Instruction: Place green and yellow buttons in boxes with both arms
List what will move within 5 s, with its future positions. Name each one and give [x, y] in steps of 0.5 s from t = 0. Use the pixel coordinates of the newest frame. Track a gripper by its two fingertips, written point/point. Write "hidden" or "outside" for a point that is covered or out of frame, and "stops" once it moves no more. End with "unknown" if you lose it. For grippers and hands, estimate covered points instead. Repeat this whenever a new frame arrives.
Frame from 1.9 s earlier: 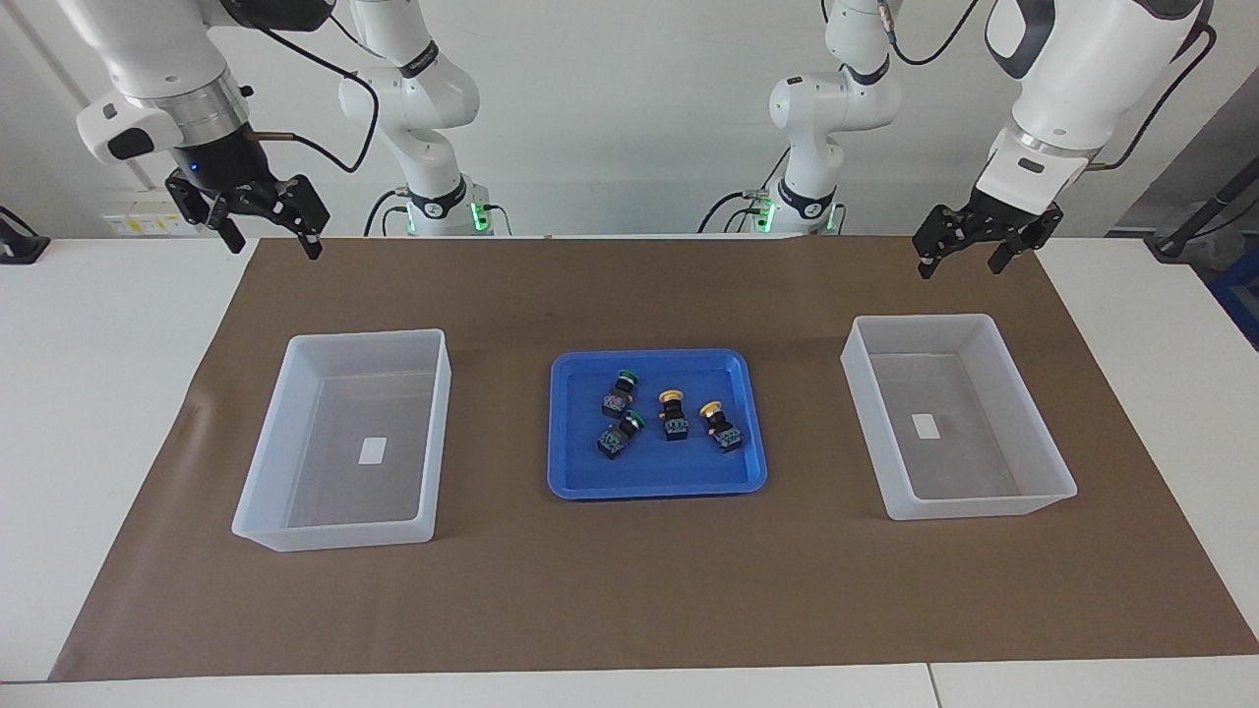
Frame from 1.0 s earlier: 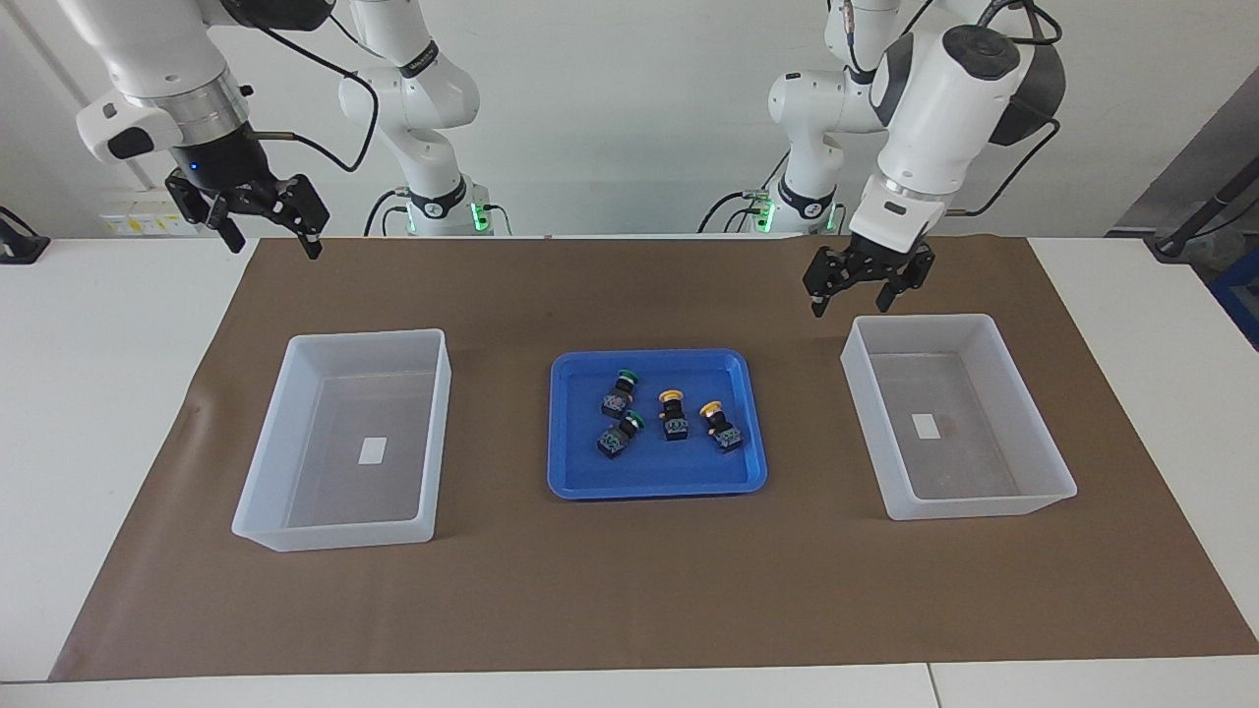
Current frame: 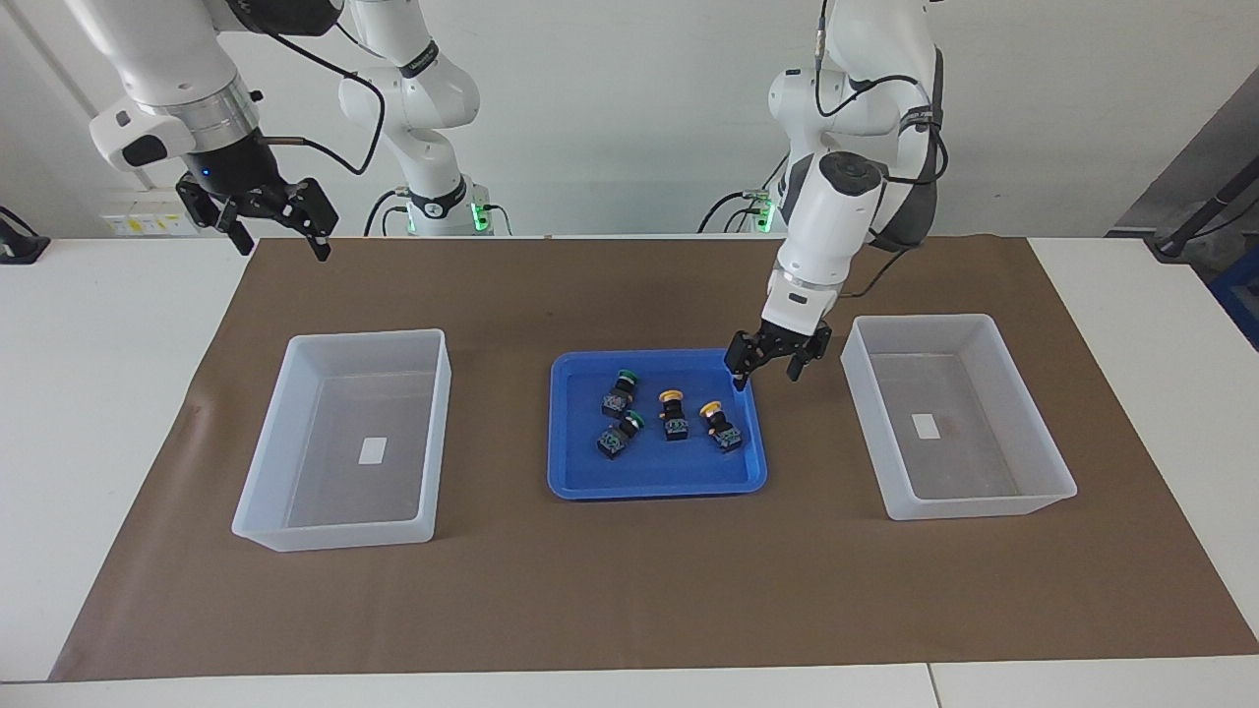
yellow push button: [722, 427] [722, 427] [722, 427] [723, 427] [724, 427] [747, 428] [846, 431] [923, 428] stops
robot's left gripper: [741, 388]/[790, 379] [709, 407]/[756, 397] [694, 423]/[738, 413] [700, 431]/[732, 423] [710, 432]/[726, 428] [720, 435]/[736, 430] [826, 430]/[844, 424] [925, 426]/[944, 424] [914, 419]/[935, 417] [916, 407]/[966, 403] [878, 389]/[930, 382]
robot's right gripper: [250, 250]/[321, 255] [252, 250]/[324, 255] [252, 250]/[324, 255] [253, 250]/[324, 255] [252, 250]/[323, 255] [276, 252]/[346, 260] [395, 317]/[459, 329] [524, 407]/[579, 424] [579, 424]/[631, 439] [589, 427]/[640, 441] [589, 430]/[639, 442]

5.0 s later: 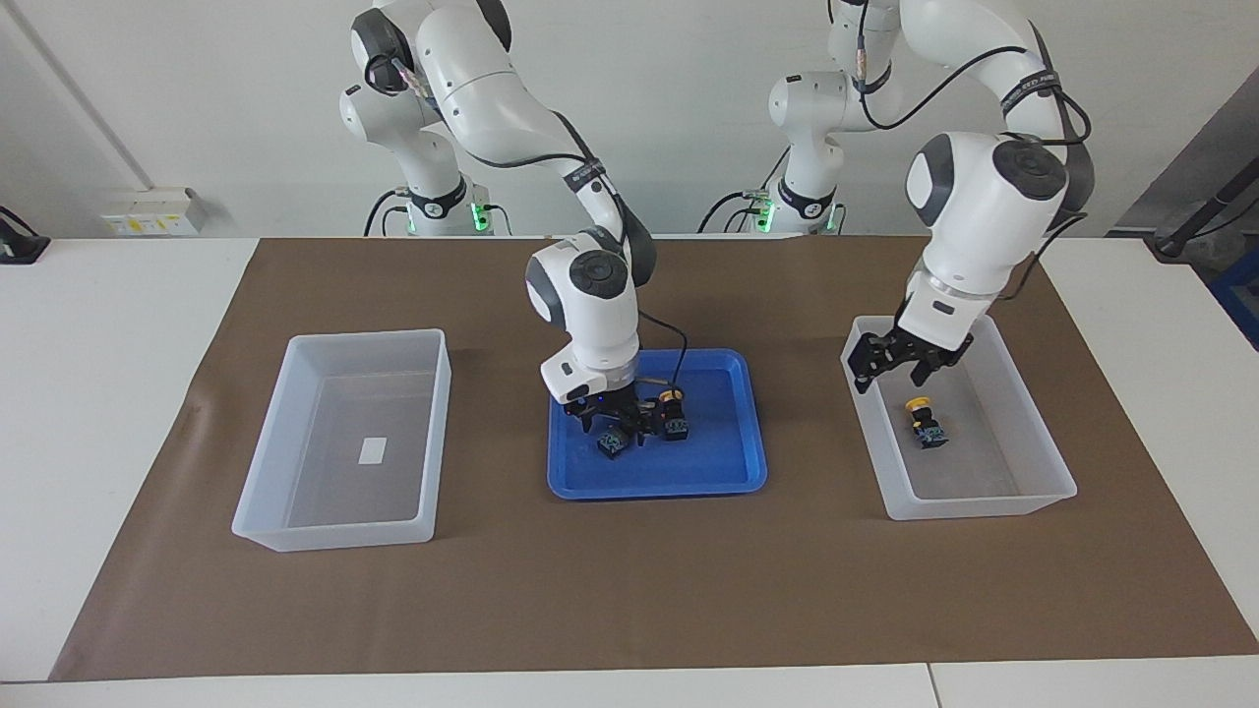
yellow push button: [673, 415] [673, 415] [673, 415] [673, 415] [673, 415] [679, 419] [699, 426] [840, 425] [958, 417] [969, 413] [960, 424]
green push button: [620, 435] [616, 437] [573, 417] [428, 411] [351, 426] [353, 432] [364, 439] stops
robot's left gripper: [865, 389]/[917, 382] [796, 397]/[842, 388] [778, 403]/[821, 394] [698, 394]/[739, 387] [654, 405]/[694, 401] [655, 417]/[683, 414] [680, 425]/[697, 422] [828, 415]/[846, 409] [968, 407]/[987, 405] [954, 409]/[971, 407] [948, 420]/[965, 417]
robot's right gripper: [589, 430]/[639, 442] [602, 438]/[626, 443] [565, 419]/[590, 426] [419, 405]/[447, 411] [327, 427]/[353, 431] [338, 430]/[367, 434] [329, 411]/[387, 418] [491, 378]/[546, 391] [577, 393]/[629, 404] [596, 397]/[646, 405] [604, 401]/[638, 406]

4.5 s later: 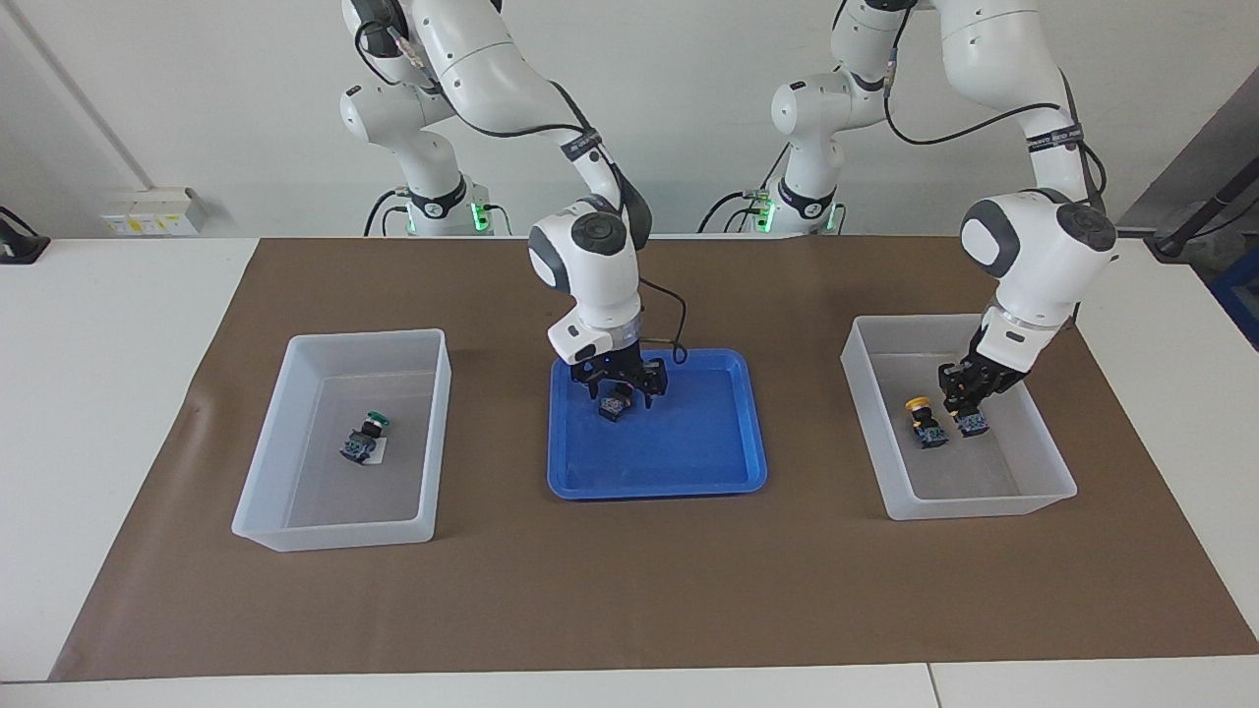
green push button: [618, 397] [618, 399] [610, 401] [455, 407] [356, 416] [339, 426] [322, 432] stops
robot's left gripper: [953, 410]/[970, 407] [947, 422]/[965, 419] [953, 418]/[1004, 411] [992, 363]/[1049, 356] [954, 299]/[1015, 291] [932, 280]/[994, 272] [941, 286]/[1004, 281] [949, 291]/[1013, 285] [943, 284]/[1007, 278] stops
robot's right gripper: [596, 397]/[646, 405] [605, 402]/[636, 407] [600, 405]/[624, 409] [448, 397]/[477, 401] [332, 415]/[361, 416] [335, 423]/[363, 424] [305, 415]/[365, 417] [263, 353]/[331, 358] [236, 267]/[306, 274] [235, 237]/[305, 245] [244, 238]/[314, 245]

